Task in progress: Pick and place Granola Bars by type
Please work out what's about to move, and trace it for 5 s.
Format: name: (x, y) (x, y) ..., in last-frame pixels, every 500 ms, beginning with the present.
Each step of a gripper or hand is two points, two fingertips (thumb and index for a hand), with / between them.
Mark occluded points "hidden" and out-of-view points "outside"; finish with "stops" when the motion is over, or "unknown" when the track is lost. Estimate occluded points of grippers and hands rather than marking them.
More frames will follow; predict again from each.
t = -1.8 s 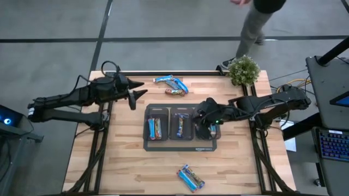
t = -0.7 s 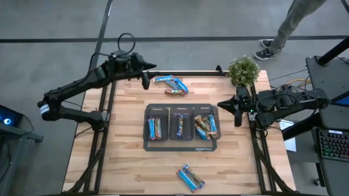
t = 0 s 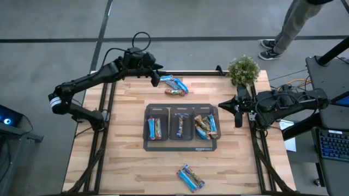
human hand on the left: outside outside (141, 194)/(138, 187) (139, 192)/(136, 184) (136, 188)/(134, 180) (134, 185)/(133, 176) (135, 185)/(134, 176) (135, 186)/(134, 176) (135, 186)/(134, 177) (134, 187)/(133, 178) (132, 188)/(131, 180)
robot's left gripper: (163, 67)/(166, 72) (169, 68)/(171, 74) (165, 68)/(167, 74) (157, 71)/(159, 77) (158, 77)/(159, 82) (157, 77)/(158, 81) (158, 76)/(159, 81) (157, 79)/(159, 83) (157, 79)/(158, 82) (157, 81)/(157, 82) (155, 78)/(156, 79)

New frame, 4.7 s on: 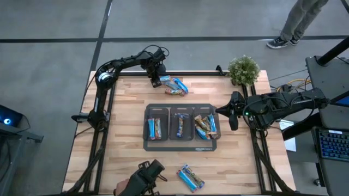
light blue granola bar: (161, 79) (160, 75) (168, 78) (178, 87) (189, 99) (199, 105) (208, 111) (208, 116) (205, 114) (202, 117) (202, 120)
robot's left gripper: (156, 80)/(156, 82) (154, 77)/(155, 78) (158, 79)/(159, 80) (171, 91)/(172, 92) (180, 102)/(181, 103) (191, 106)/(192, 107) (203, 116)/(205, 117) (206, 125)/(208, 125) (207, 121)/(209, 120) (204, 126)/(206, 125) (204, 127)/(206, 126)
robot's right gripper: (216, 111)/(216, 111) (216, 111)/(216, 111) (216, 111)/(216, 111) (216, 114)/(216, 114) (226, 109)/(226, 109) (235, 104)/(235, 104) stops

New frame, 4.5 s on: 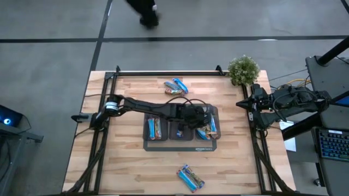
light blue granola bar: (202, 117) (202, 120) (201, 122) stops
robot's left gripper: (204, 126)/(206, 125) (204, 127)/(206, 126) (202, 128)/(206, 127) (203, 129)/(208, 129) (209, 122)/(209, 122) (198, 104)/(198, 104) (174, 102)/(174, 102) (163, 100)/(163, 100) (161, 100)/(161, 100) (160, 101)/(160, 101) (159, 103)/(159, 103)
robot's right gripper: (236, 104)/(236, 104) (236, 104)/(236, 104) (236, 104)/(236, 104) (236, 104)/(236, 104) (236, 104)/(236, 104) (230, 106)/(230, 106) (220, 101)/(220, 101) (214, 101)/(214, 101) (206, 115)/(206, 115) (200, 142)/(200, 142) (194, 162)/(194, 162)

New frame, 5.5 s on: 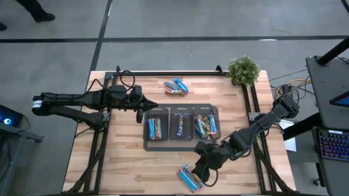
dark blue granola bar: (193, 176) (193, 176) (193, 176) (193, 176) (193, 176) (193, 176) (193, 176) (194, 175) (195, 173) (194, 166) (190, 147)
robot's right gripper: (192, 172)/(195, 166) (192, 174)/(196, 167) (194, 175)/(199, 168) (193, 182)/(197, 174) (195, 180)/(199, 172) (193, 180)/(197, 172) (191, 181)/(194, 173) (192, 180)/(194, 174) (194, 176)/(195, 174) (192, 171)/(193, 170) (184, 145)/(185, 144)

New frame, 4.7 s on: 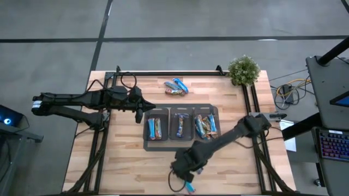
dark blue granola bar: (193, 162) (188, 136) (187, 124) (187, 125) stops
robot's left gripper: (155, 106)/(155, 106) (155, 106)/(155, 106) (155, 106)/(155, 106) (155, 104)/(155, 104) (155, 104)/(155, 104) (156, 104)/(156, 104) (157, 103)/(157, 103) (157, 101)/(157, 101) (156, 96)/(156, 96) (154, 84)/(155, 84) (152, 78)/(155, 82)
robot's right gripper: (191, 164)/(191, 163) (183, 134)/(184, 133) (186, 121)/(187, 120) (184, 124)/(187, 121) (187, 115)/(189, 111) (197, 102)/(197, 102) (196, 105)/(196, 105) (203, 107)/(203, 107) (209, 110)/(209, 110) stops

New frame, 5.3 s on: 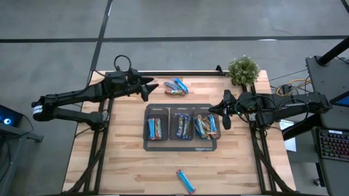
robot's left gripper: (154, 79)/(158, 84) (161, 80)/(164, 88) (168, 78)/(169, 87) (170, 82)/(171, 89) (169, 80)/(169, 88) (171, 79)/(171, 86) (171, 82)/(172, 89) (171, 87)/(172, 93) (170, 89)/(170, 95) (170, 89)/(169, 95) (167, 90)/(166, 97)

